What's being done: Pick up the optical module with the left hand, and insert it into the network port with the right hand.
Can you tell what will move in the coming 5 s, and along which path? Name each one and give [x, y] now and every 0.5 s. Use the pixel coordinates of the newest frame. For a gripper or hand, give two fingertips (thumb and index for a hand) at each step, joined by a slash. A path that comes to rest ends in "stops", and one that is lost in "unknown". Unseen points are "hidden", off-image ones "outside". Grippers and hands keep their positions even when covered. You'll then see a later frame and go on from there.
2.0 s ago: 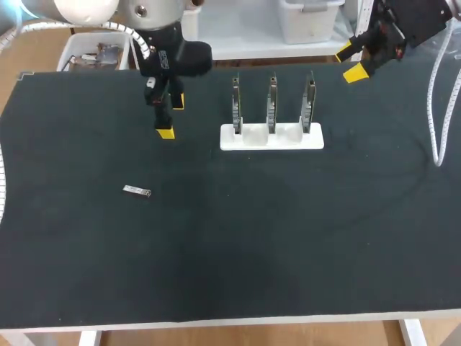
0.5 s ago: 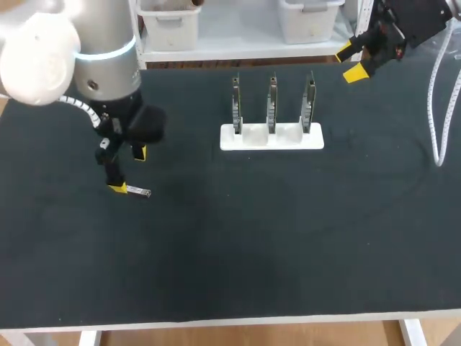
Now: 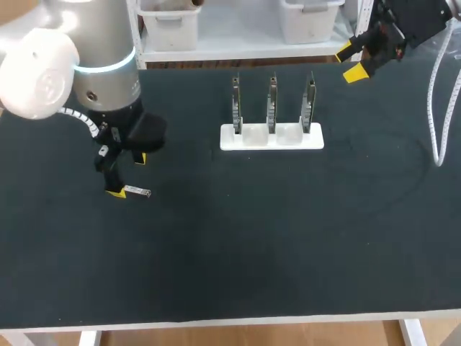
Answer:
silver optical module: [137, 191] [137, 191] [137, 191] [137, 191] [137, 191] [137, 191] [137, 191] [137, 191] [137, 191] [137, 179] [130, 134]
robot's left gripper: [140, 163]/[122, 194] [136, 170]/[121, 201] [132, 170]/[120, 201] [137, 170]/[126, 200] [138, 172]/[127, 202] [137, 173]/[126, 203] [136, 174]/[126, 205] [135, 176]/[124, 206] [132, 185]/[128, 198] [130, 187]/[129, 191] [120, 137]/[119, 141]

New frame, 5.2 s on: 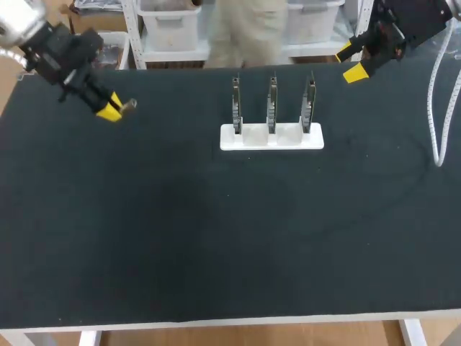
silver optical module: [126, 108] [132, 81] [134, 82] [146, 64] [175, 29] [202, 12] [224, 13] [250, 23] [274, 31] [281, 31] [285, 27]
human hand on the left: outside [168, 12]/[161, 17] outside outside outside outside outside outside outside [63, 13]/[56, 19] [68, 16]/[61, 22]
robot's left gripper: [120, 112]/[119, 115] [132, 88]/[129, 92] [134, 88]/[131, 92] [140, 75]/[137, 79] [180, 38]/[178, 43] [202, 18]/[201, 22] [224, 27]/[224, 31] [253, 38]/[253, 41] [273, 42]/[274, 46] [281, 42]/[281, 45] [279, 41]/[279, 44]

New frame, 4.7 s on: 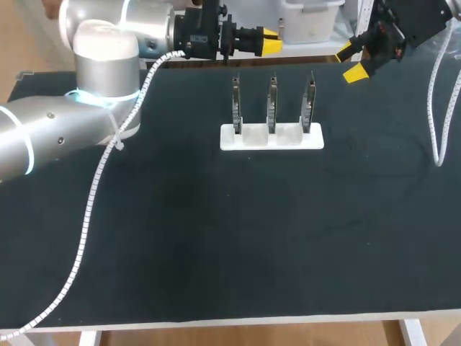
silver optical module: [281, 30] [288, 24] [299, 29] [307, 33] [312, 37] [317, 43] stops
human hand on the left: [63, 13]/[56, 19] [72, 18]/[65, 24] [34, 22]/[26, 28] [55, 18]/[47, 25] [61, 16]/[53, 22] [59, 13]/[51, 21] [69, 13]/[61, 20] [73, 13]/[66, 21] [70, 17]/[63, 24] [81, 13]/[74, 20] [87, 13]/[79, 20]
robot's left gripper: [280, 41]/[281, 45] [282, 34]/[282, 38] [301, 39]/[301, 42] [306, 42]/[307, 46] [316, 48]/[316, 52] [318, 52]/[318, 56] [318, 56]/[319, 60] [315, 56]/[315, 60] [316, 54]/[316, 57] stops

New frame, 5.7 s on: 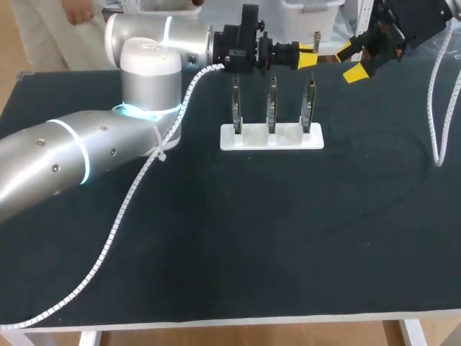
human hand on the left: [94, 14]/[86, 21] [92, 14]/[85, 22] [94, 16]/[86, 23] [97, 16]/[89, 23] [92, 16]/[85, 24] [94, 13]/[86, 20] [82, 16]/[74, 23] [81, 12]/[73, 20] [84, 6]/[75, 14] [101, 3]/[92, 7] [166, 10]/[158, 18]
robot's right gripper: [345, 78]/[338, 59] [345, 78]/[338, 59] [345, 78]/[338, 59] [345, 78]/[338, 59] [345, 78]/[338, 59] [344, 73]/[338, 54] [339, 61]/[331, 39] [333, 54]/[324, 33] [324, 50]/[315, 29] [322, 50]/[313, 30] [321, 52]/[312, 32]

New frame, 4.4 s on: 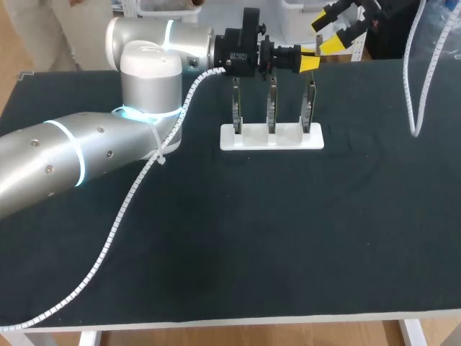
human hand on the left: [84, 1]/[76, 4] [166, 10]/[158, 18] outside outside outside outside outside outside outside [222, 68]/[229, 94] [252, 92]/[239, 105]
human hand on the right: outside outside [211, 16]/[217, 26] [239, 42]/[248, 52] [266, 68]/[278, 77] [288, 92]/[302, 105] [269, 58]/[281, 65] [249, 23]/[256, 30] outside outside outside
robot's left gripper: [318, 58]/[318, 61] [318, 58]/[318, 61] [318, 58]/[318, 61] [318, 58]/[318, 62] [317, 53]/[318, 67] [314, 50]/[317, 73] [304, 49]/[306, 72] [295, 55]/[296, 77] [294, 57]/[296, 79] [292, 59]/[294, 80] [288, 58]/[291, 80]
robot's right gripper: [322, 50]/[313, 29] [321, 52]/[312, 31] [319, 49]/[314, 39] [317, 45]/[315, 42] [316, 46]/[315, 43] [316, 47]/[315, 43] [316, 47]/[315, 44] [316, 47]/[314, 43] [316, 48]/[315, 45] stops

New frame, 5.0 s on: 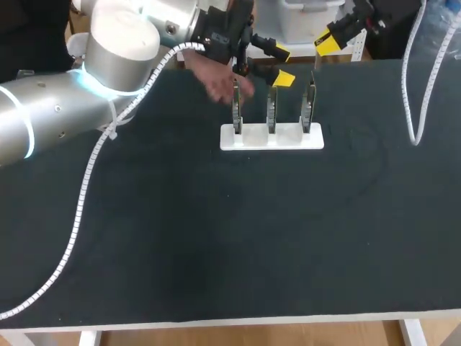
silver optical module: [318, 55] [319, 57] [318, 58] [318, 58] [319, 58] [320, 59] [321, 62] [321, 65] [320, 64] [317, 65] [314, 68]
human hand on the left: [252, 92]/[239, 105] [228, 65]/[213, 63] outside outside outside outside outside outside outside [49, 19]/[56, 29] outside
robot's right gripper: [317, 50]/[316, 47] [319, 51]/[317, 48] [318, 52]/[316, 48] [318, 52]/[316, 49] [318, 52]/[317, 49] [319, 52]/[318, 49] [320, 56]/[318, 52] [321, 61]/[320, 57] [319, 58]/[317, 55] [316, 59]/[314, 57] [314, 63]/[312, 60]

